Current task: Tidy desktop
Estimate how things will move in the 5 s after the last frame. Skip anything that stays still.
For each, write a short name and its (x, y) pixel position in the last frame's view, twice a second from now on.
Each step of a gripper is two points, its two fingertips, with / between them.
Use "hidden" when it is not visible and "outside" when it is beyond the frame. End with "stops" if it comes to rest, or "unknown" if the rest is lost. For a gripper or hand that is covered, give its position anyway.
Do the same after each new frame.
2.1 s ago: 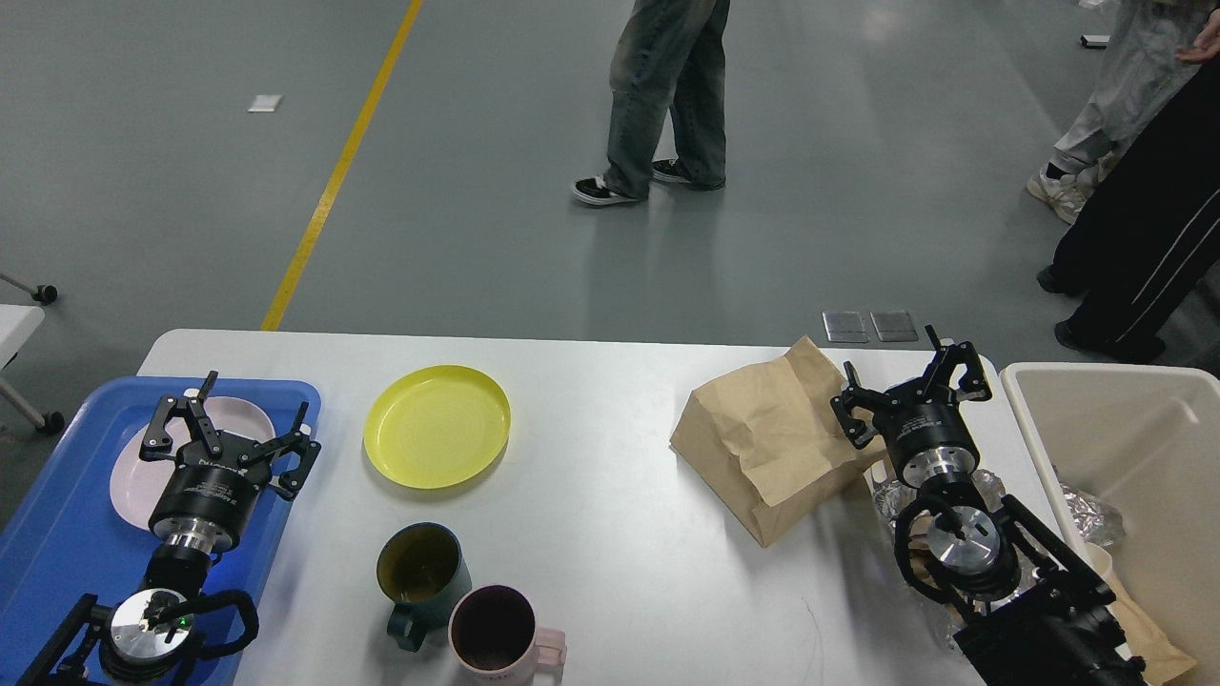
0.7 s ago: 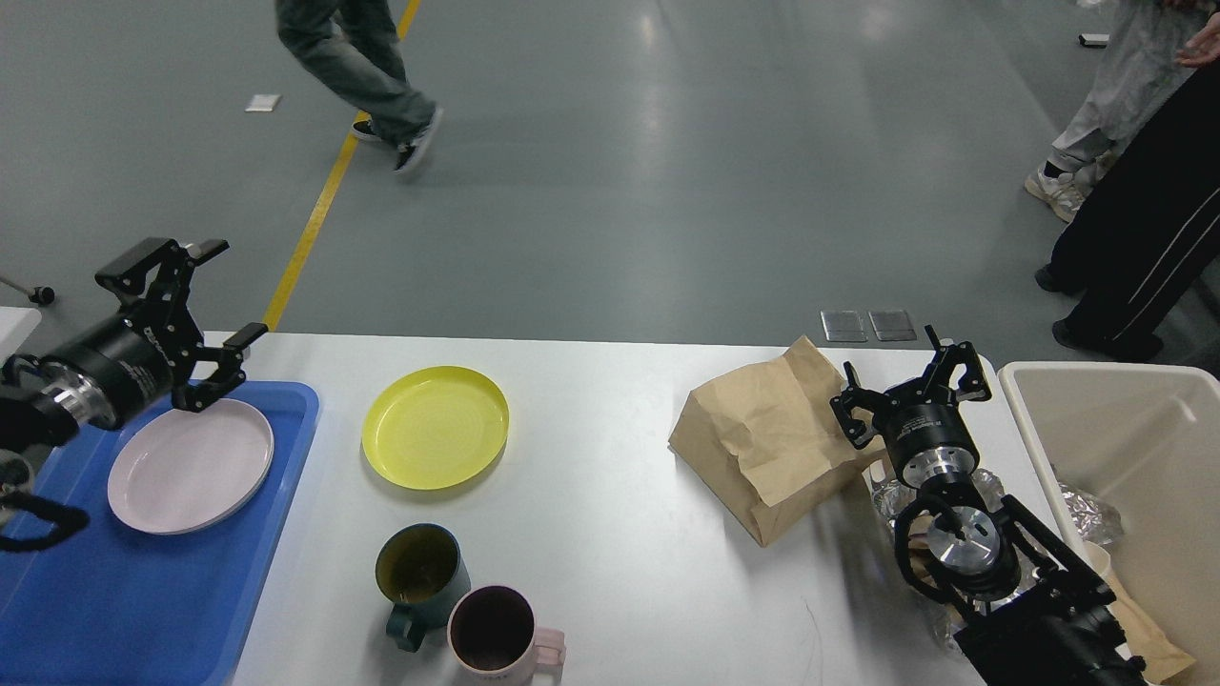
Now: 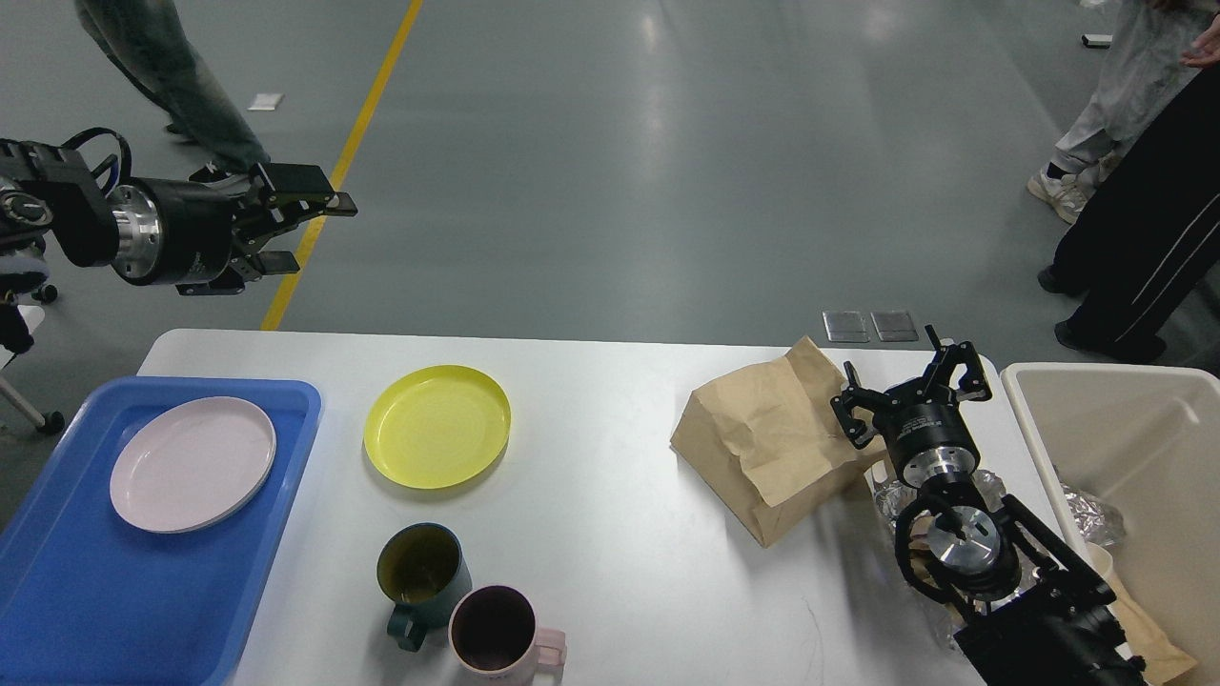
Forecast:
dark green mug: (423, 581) (423, 581) (423, 581) (423, 581) (423, 581) (423, 581) (423, 581) (420, 583) (410, 588) (380, 539) (349, 471)
robot's left gripper: (350, 206)/(294, 256) (355, 281)/(265, 289) (407, 381)/(295, 392) (458, 413)/(340, 428) (414, 463)/(309, 481) (399, 538)/(311, 561) (415, 573)/(336, 595) (393, 586)/(374, 590) (371, 593)/(371, 593) (348, 566)/(348, 566) (312, 463)/(312, 463)

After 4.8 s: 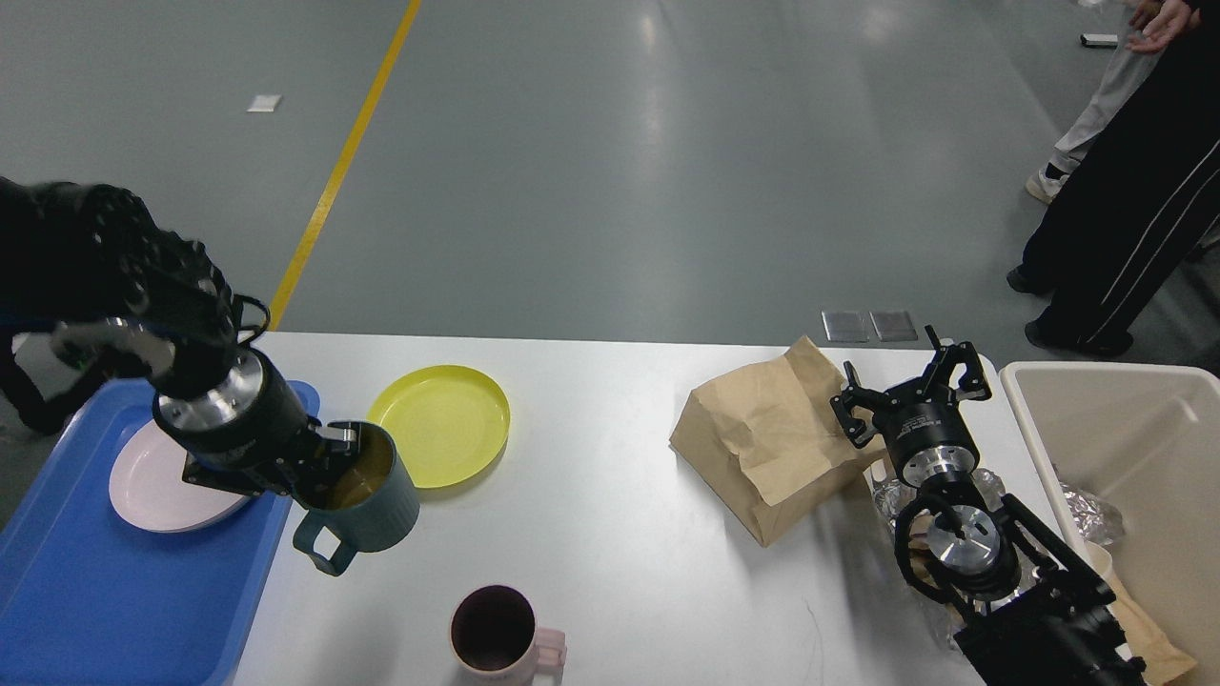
dark green mug: (358, 494) (326, 446) (161, 450) (39, 522) (1, 596) (12, 594) (18, 589) (19, 589) (19, 589) (23, 592) (32, 600)
robot's left gripper: (316, 505)/(316, 505) (287, 443)/(287, 443) (112, 452)/(112, 452) outside outside outside outside outside outside outside outside

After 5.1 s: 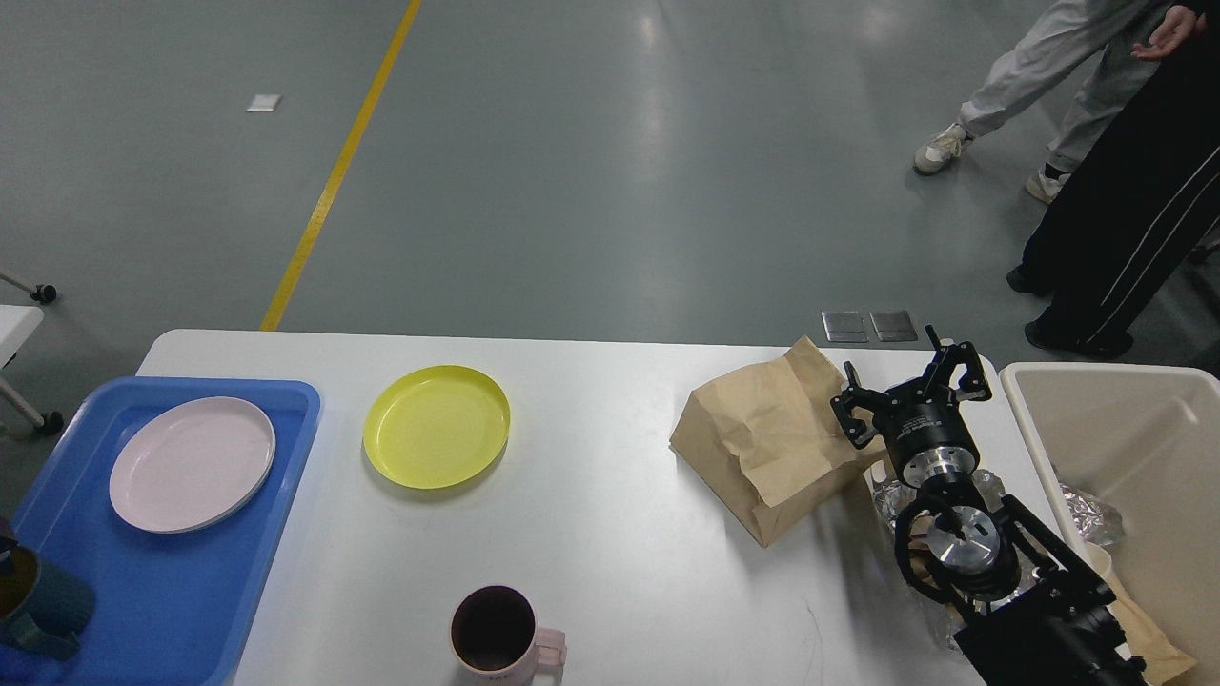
pink mug: (501, 638) (501, 638) (501, 638) (501, 638) (501, 638) (501, 638) (501, 638) (489, 622) (456, 575) (402, 482) (318, 440)
robot's left gripper: outside (16, 506)/outside (247, 407)/(137, 428) (378, 376)/(260, 395) (431, 533)/(331, 545) (495, 619)/(408, 629) (498, 637)/(429, 645) (457, 651)/(457, 651) (443, 652)/(443, 652) (366, 507)/(366, 507) (267, 435)/(267, 435)

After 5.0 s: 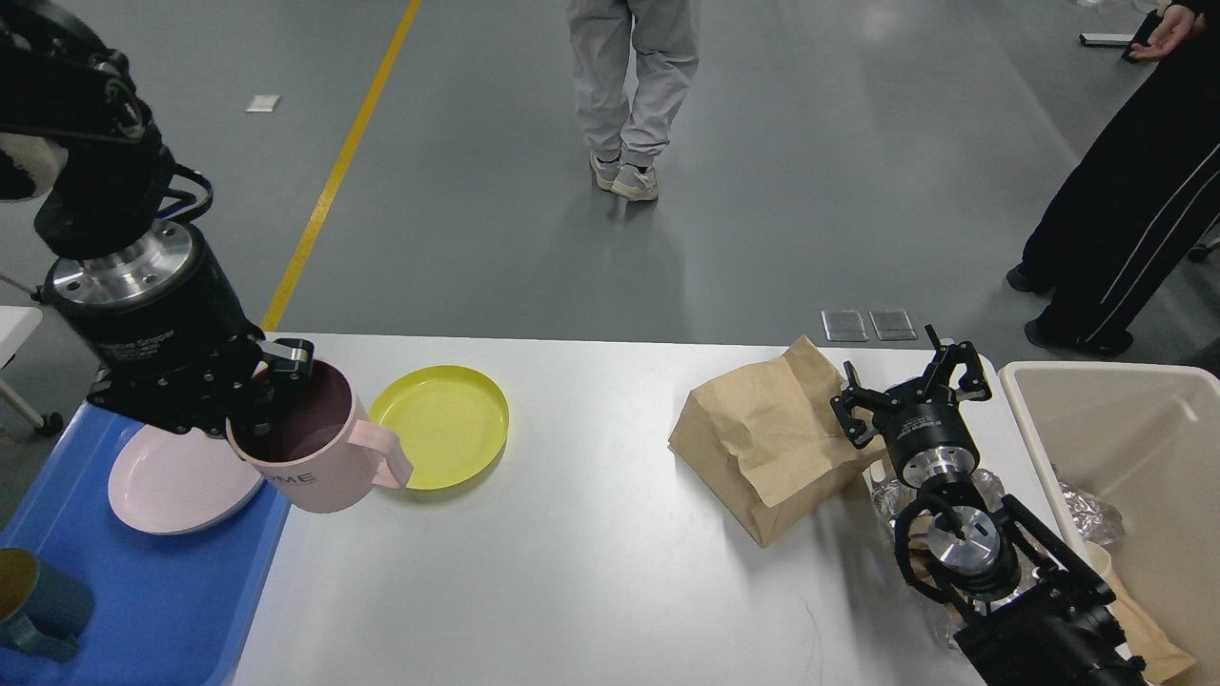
pink mug: (315, 438) (161, 488) (122, 573) (128, 600) (154, 596) stops
robot's left gripper: (264, 438)/(264, 438) (111, 510)/(111, 510) (75, 597)/(74, 598) (87, 621)/(69, 629) (138, 570)/(46, 616) (135, 561)/(41, 606) (179, 457)/(76, 482) (406, 345)/(298, 356) (428, 361)/(324, 383) (365, 390)/(296, 441) (398, 425)/(361, 485)

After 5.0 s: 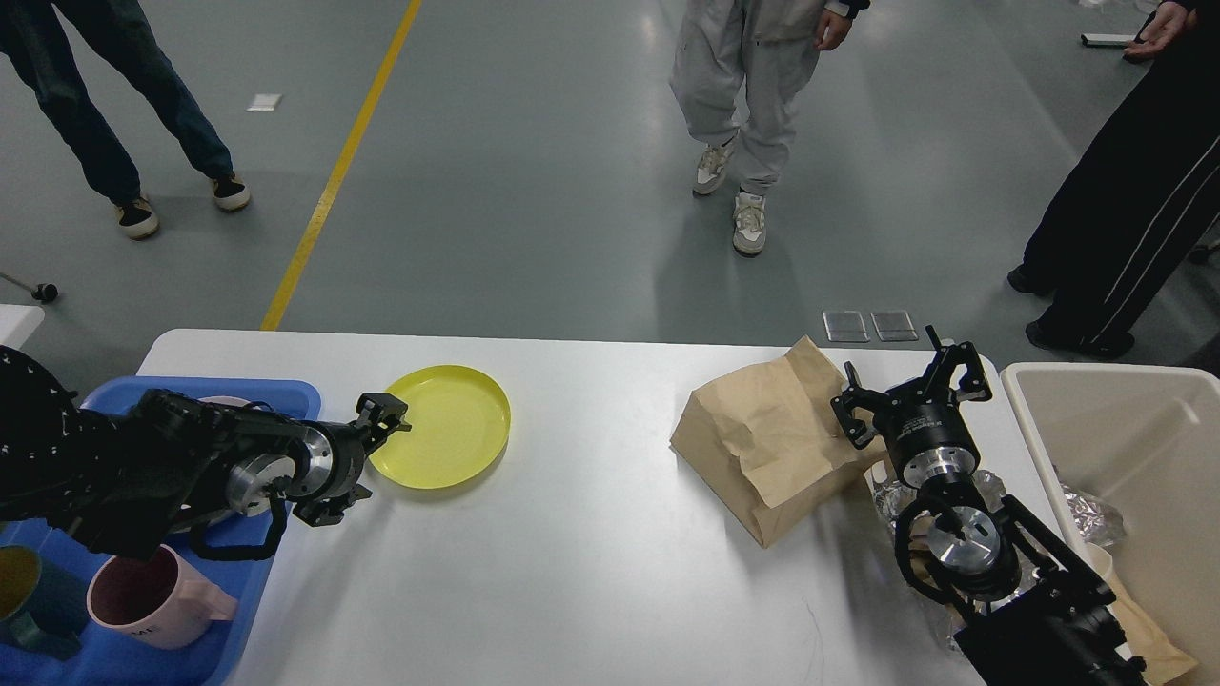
yellow plate: (437, 427) (437, 427) (437, 427) (437, 426) (440, 425) (440, 425) (459, 425) (413, 382) (339, 346) (161, 372) (151, 432)
robot's left gripper: (398, 425)/(361, 485) (401, 437)/(368, 492) (397, 457)/(378, 491) (393, 466)/(385, 481) (395, 467)/(388, 480) (392, 479)/(392, 480) (404, 485)/(404, 485) (338, 437)/(338, 437) (269, 397)/(269, 397) (71, 423)/(71, 423) (71, 489)/(71, 489)

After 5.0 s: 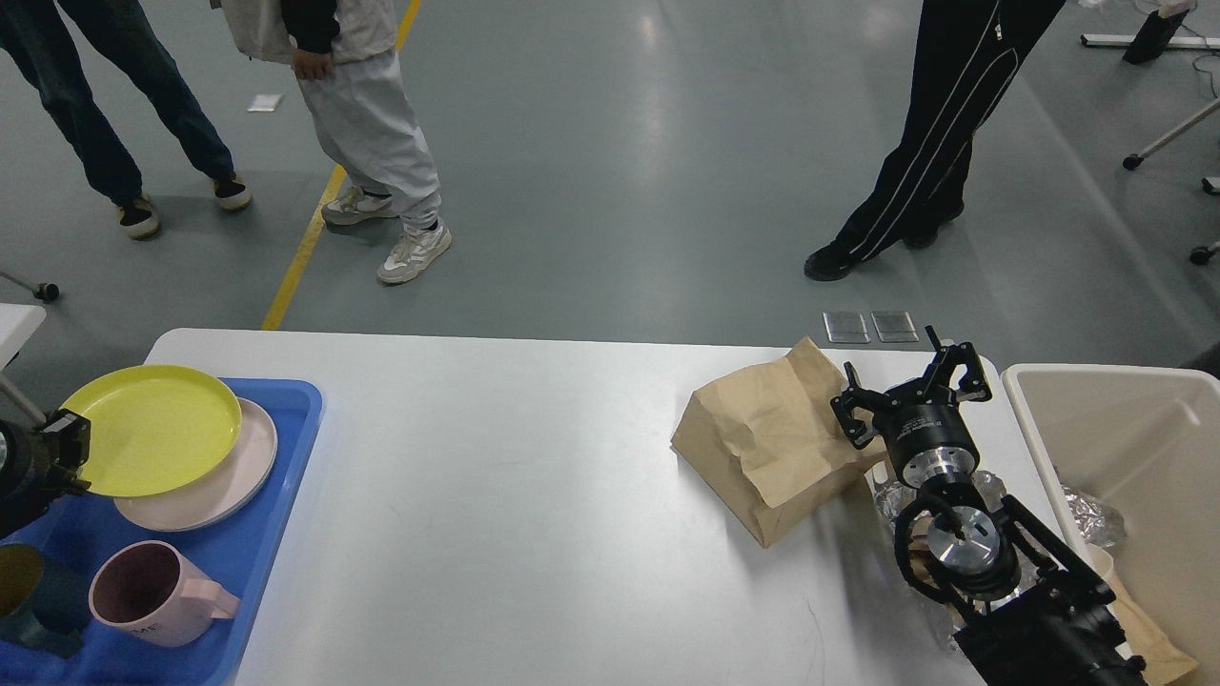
yellow plate: (149, 431) (179, 444) (199, 457) stops
robot's left gripper: (67, 486)/(67, 486) (97, 496)/(97, 496) (133, 457)/(83, 519) (161, 399)/(118, 469) (201, 243)/(233, 317) (205, 200)/(281, 250) (204, 241)/(289, 279) (227, 254)/(311, 287) (215, 278)/(300, 308) (220, 312)/(305, 337) (222, 312)/(307, 338)

